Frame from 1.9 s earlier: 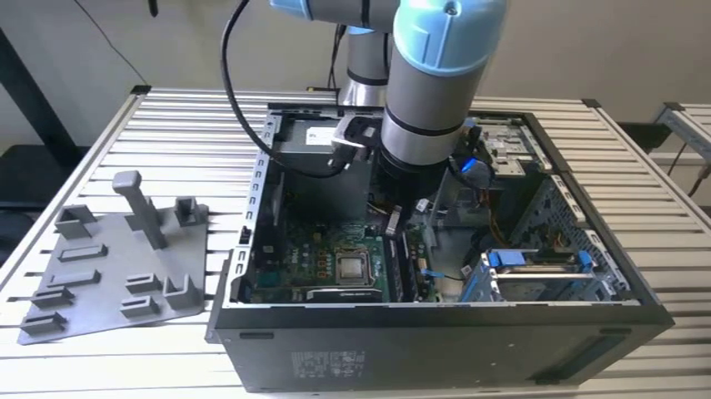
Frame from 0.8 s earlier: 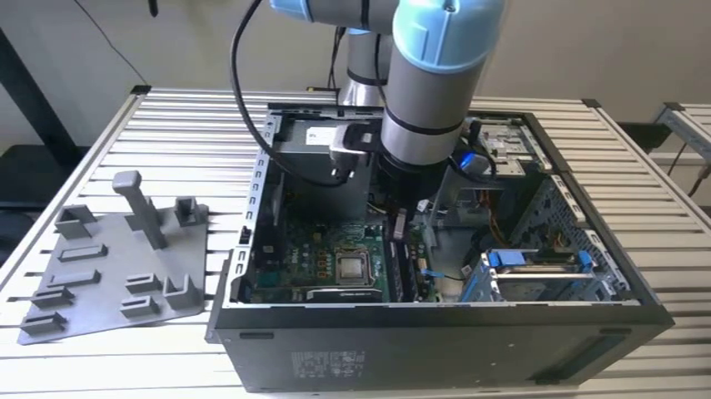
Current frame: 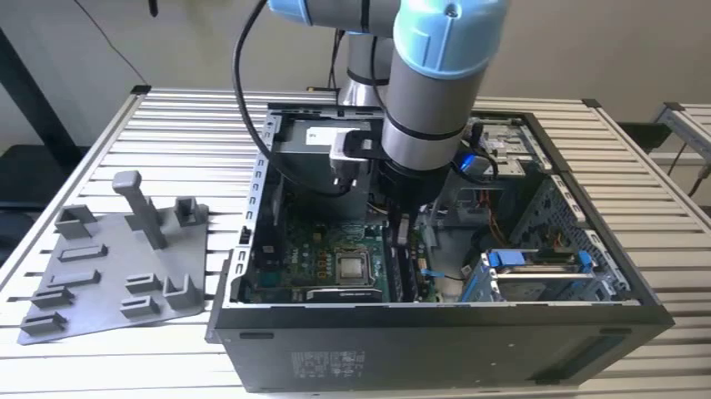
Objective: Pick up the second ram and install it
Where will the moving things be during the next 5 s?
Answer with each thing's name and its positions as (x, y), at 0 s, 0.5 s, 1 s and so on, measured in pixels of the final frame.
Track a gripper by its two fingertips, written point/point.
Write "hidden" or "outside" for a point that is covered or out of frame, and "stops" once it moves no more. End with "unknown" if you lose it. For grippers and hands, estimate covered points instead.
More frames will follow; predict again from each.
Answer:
gripper: (398, 239)/(398, 240) (397, 240)/(397, 241) (396, 241)/(396, 241) (397, 243)/(398, 244) (399, 247)/(399, 247) (398, 251)/(398, 251) (398, 250)/(398, 250) (400, 240)/(400, 241) (402, 230)/(402, 230) stops

